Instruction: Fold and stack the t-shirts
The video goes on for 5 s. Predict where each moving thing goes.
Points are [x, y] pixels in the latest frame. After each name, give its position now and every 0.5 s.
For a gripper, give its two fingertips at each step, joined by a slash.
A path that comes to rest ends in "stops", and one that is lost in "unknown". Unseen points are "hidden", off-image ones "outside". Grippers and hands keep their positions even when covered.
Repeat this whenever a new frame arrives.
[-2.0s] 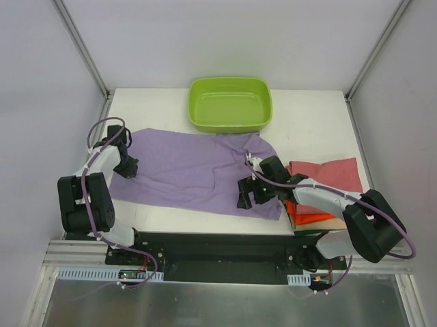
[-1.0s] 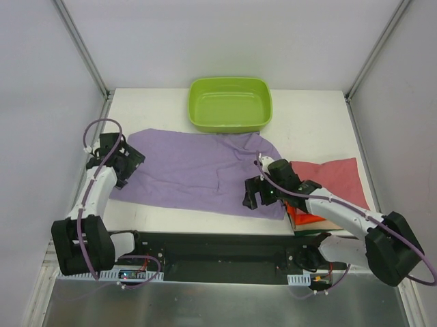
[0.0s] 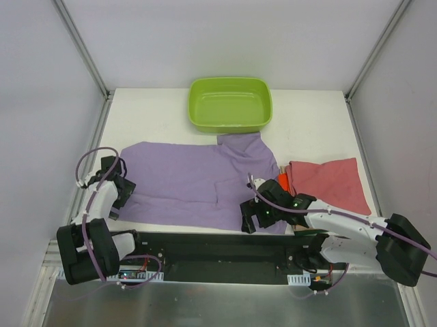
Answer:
robot's left gripper: [116, 215]/[128, 194] [113, 196]/[124, 173] [124, 196]/[136, 177] [124, 197]/[137, 178] [124, 197]/[137, 178] [124, 197]/[137, 178] [124, 197]/[137, 178] [124, 197]/[137, 178] [119, 200]/[132, 180] [116, 209]/[128, 188] [113, 219]/[124, 198]
robot's right gripper: [242, 229]/[260, 221] [244, 211]/[263, 201] [236, 187]/[257, 178] [247, 183]/[265, 178] [256, 179]/[259, 179] [263, 175]/[263, 175] [271, 171]/[271, 171] [270, 171]/[277, 169] [244, 186]/[265, 181] [236, 219]/[256, 211] [245, 217]/[266, 210]

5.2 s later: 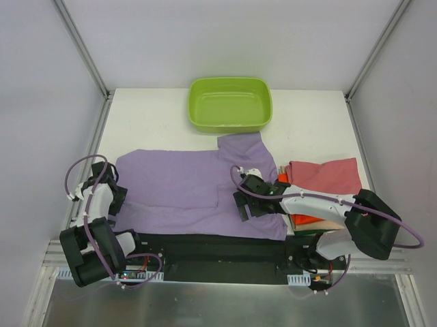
robot's left gripper: [111, 224]/[120, 202] [110, 216]/[117, 193] [122, 194]/[133, 172] [169, 179]/[187, 168] [203, 184]/[219, 179] [217, 187]/[227, 185] [224, 187]/[229, 186] [227, 187]/[227, 187] [223, 184]/[223, 184] [217, 182]/[217, 182] [213, 179]/[213, 179]
robot's right gripper: [244, 215]/[265, 207] [245, 204]/[266, 196] [243, 186]/[263, 180] [247, 186]/[267, 183] [247, 185]/[266, 185] [246, 182]/[263, 182] [248, 182]/[263, 183] [253, 182]/[259, 183] [258, 182]/[258, 182] [255, 168]/[255, 168] [252, 164]/[252, 164]

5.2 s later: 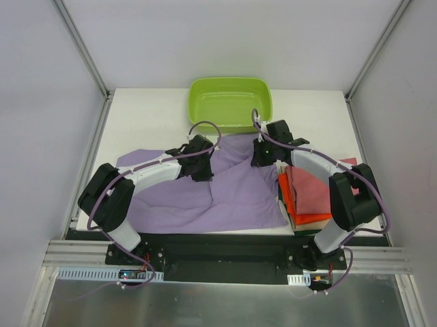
robot's left gripper: [211, 179]/[212, 178] [186, 172]/[209, 167] [127, 162]/[144, 147] [116, 158]/[131, 145] [116, 162]/[131, 149] [118, 168]/[132, 155] [120, 166]/[134, 152] [115, 158]/[128, 143] [114, 161]/[128, 147] [113, 163]/[127, 149] [114, 159]/[128, 146]
robot's right gripper: [252, 164]/[252, 164] [247, 157]/[267, 154] [250, 139]/[269, 141] [245, 138]/[261, 140] [240, 140]/[240, 140] [240, 165]/[240, 165] [246, 175]/[254, 169] [234, 162]/[243, 155] [239, 163]/[243, 160] [242, 159]/[242, 159] [255, 150]/[255, 150]

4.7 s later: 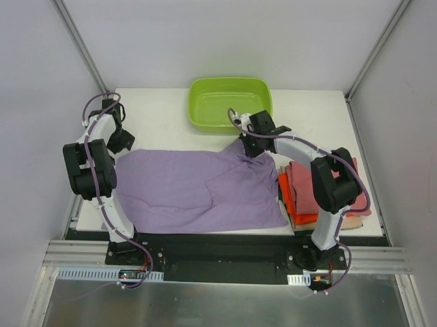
purple t-shirt: [196, 189] [196, 189] [196, 189] [196, 189] [196, 189] [196, 189] [196, 189] [196, 189] [197, 191] [196, 199] [196, 201]
robot's left gripper: [114, 163]/[128, 149] [118, 153]/[130, 141] [117, 147]/[126, 137] [116, 151]/[126, 143] [121, 155]/[128, 151] [125, 156]/[126, 156] [129, 153]/[129, 153] [127, 159]/[127, 158] [127, 174]/[127, 174] [120, 188]/[120, 188] [108, 191]/[108, 190]
robot's right gripper: [247, 154]/[247, 154] [263, 149]/[263, 149] [263, 148]/[263, 148] [261, 149]/[261, 149] [260, 149]/[260, 149] [260, 148]/[260, 148] [260, 145]/[260, 145] [261, 144]/[261, 144] [261, 157]/[261, 157] [275, 173]/[275, 173] [278, 179]/[278, 179]

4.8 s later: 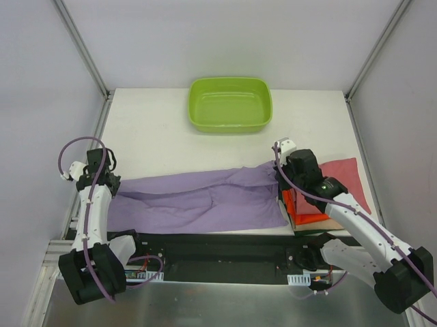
purple t-shirt: [196, 201] [195, 201] [195, 202] [195, 202] [195, 188] [193, 179] stops
robot's left gripper: [112, 189]/[112, 189] [107, 193]/[107, 192] [117, 204]/[123, 186] [143, 199]/[156, 180] [142, 186]/[156, 168] [133, 170]/[148, 153] [125, 186]/[141, 168] stops
robot's right gripper: [276, 176]/[276, 176] [277, 182]/[277, 182] [265, 193]/[282, 186] [241, 191]/[258, 185] [240, 168]/[258, 167] [236, 158]/[252, 151] [232, 162]/[238, 159] [235, 163]/[235, 163] [235, 161]/[238, 159] [233, 157]/[241, 149] [236, 159]/[238, 157]

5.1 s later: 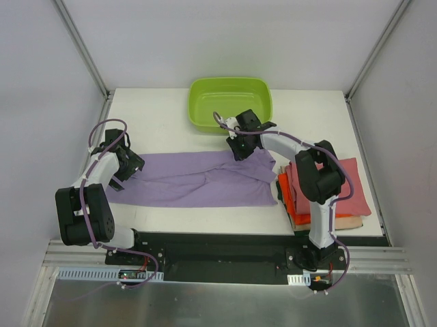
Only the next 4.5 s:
purple t-shirt: [193, 179] [193, 179] [193, 179] [193, 179] [193, 179] [193, 180] [193, 179] [190, 178] [176, 184] [161, 189]
robot's left gripper: [123, 186]/[140, 169] [123, 186]/[140, 169] [125, 187]/[141, 169] [125, 187]/[141, 170] [125, 186]/[141, 169] [126, 186]/[142, 169] [137, 181]/[153, 164] [146, 181]/[161, 164] [136, 197]/[151, 178] [132, 203]/[146, 183]
robot's right gripper: [236, 159]/[238, 158] [234, 160]/[237, 157] [237, 163]/[240, 160] [238, 161]/[238, 161] [233, 164]/[233, 164] [219, 178]/[228, 172] [226, 177]/[246, 171] [231, 164]/[250, 165] [214, 159]/[231, 158] [169, 166]/[186, 162]

